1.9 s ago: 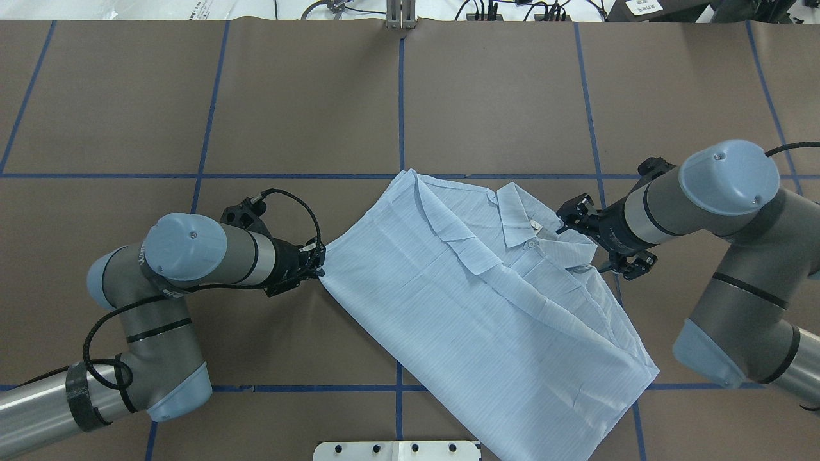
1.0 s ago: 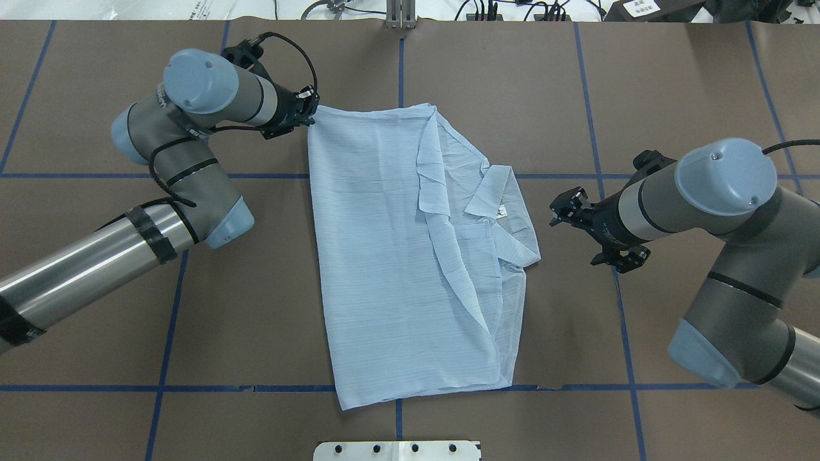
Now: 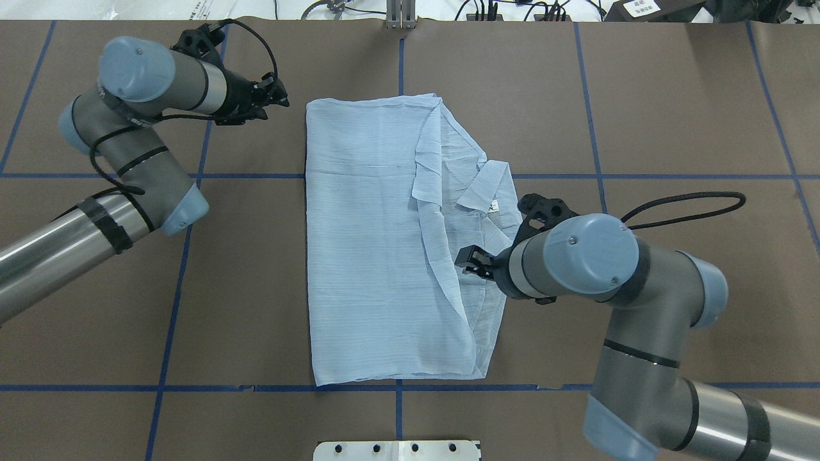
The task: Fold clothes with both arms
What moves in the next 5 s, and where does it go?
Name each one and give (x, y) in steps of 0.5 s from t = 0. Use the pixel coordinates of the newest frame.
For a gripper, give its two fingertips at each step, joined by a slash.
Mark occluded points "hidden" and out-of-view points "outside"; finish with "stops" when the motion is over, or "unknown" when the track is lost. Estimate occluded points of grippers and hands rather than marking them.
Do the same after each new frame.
robot's left gripper: (267, 114)/(287, 102) (231, 127)/(252, 117) (225, 131)/(245, 121) (223, 128)/(244, 118) stops
robot's right gripper: (468, 270)/(514, 290) (430, 321)/(480, 317) (443, 323)/(490, 308) (500, 309)/(544, 290) (549, 293)/(593, 275) (513, 278)/(562, 281) (465, 304)/(505, 335) (458, 339)/(493, 377) (457, 348)/(492, 386) (459, 353)/(492, 389) (460, 356)/(489, 387)

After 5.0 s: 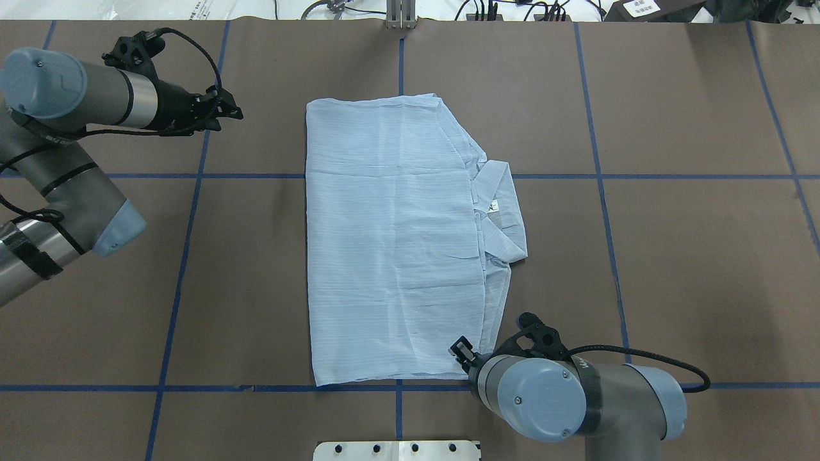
light blue shirt: (405, 241) (405, 241) (405, 241) (405, 241) (405, 241) (405, 241) (407, 249) (411, 263) (415, 276) (417, 260) (419, 244)
robot's left gripper: (221, 125)/(242, 115) (222, 125)/(243, 114) (253, 161)/(271, 145) (286, 280)/(304, 261) (304, 366)/(324, 346) (316, 384)/(334, 366) (324, 380)/(328, 376) (332, 377)/(332, 377) (335, 389)/(335, 389) (328, 384)/(328, 384) (317, 267)/(317, 267)
robot's right gripper: (460, 356)/(489, 387) (471, 369)/(472, 370) (470, 367)/(470, 367) (472, 370)/(472, 370) (471, 370)/(471, 370) (470, 371)/(470, 371) (470, 371)/(471, 371) (473, 377)/(474, 377) (480, 414)/(481, 414) (494, 383)/(495, 384) (487, 269)/(487, 269)

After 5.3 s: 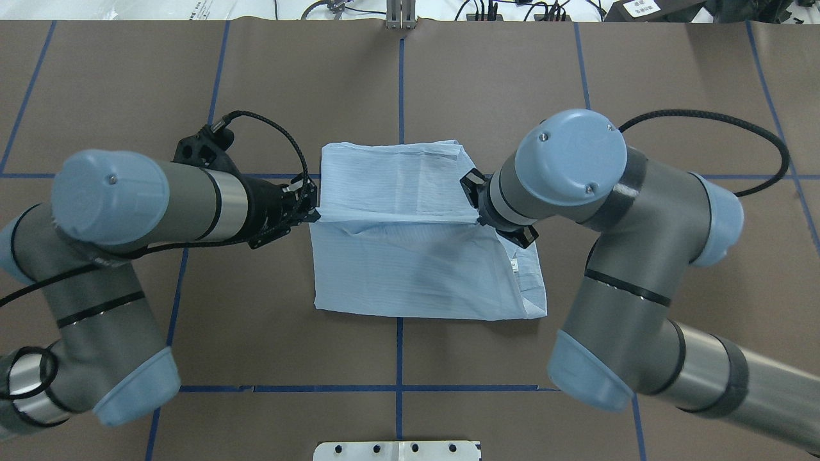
light blue shirt: (420, 236) (415, 223) (410, 212) (406, 201) stops
robot's left gripper: (316, 214)/(316, 214) (315, 159)/(316, 159) (316, 144)/(316, 144) (313, 130)/(313, 130) (279, 102)/(298, 90) (203, 83)/(224, 78) (71, 77)/(94, 83) (5, 99)/(30, 107) outside outside outside
robot's right gripper: (483, 219)/(483, 219) (464, 159)/(464, 159) (449, 135)/(449, 135) (442, 116)/(450, 123) (447, 90)/(479, 114) (512, 85)/(553, 104) (614, 89)/(658, 99) (701, 123)/(745, 125) (765, 140)/(809, 137) (790, 155)/outside (794, 160)/outside

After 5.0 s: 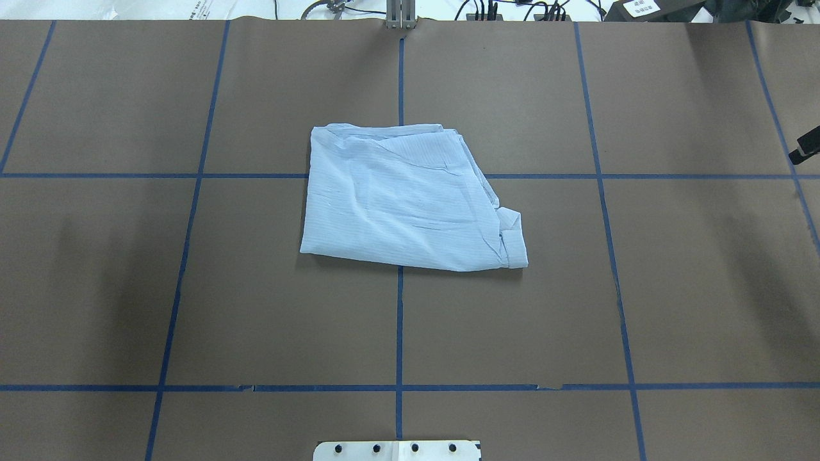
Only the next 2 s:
robot's right gripper: (793, 160)/outside (808, 170)/outside outside outside outside

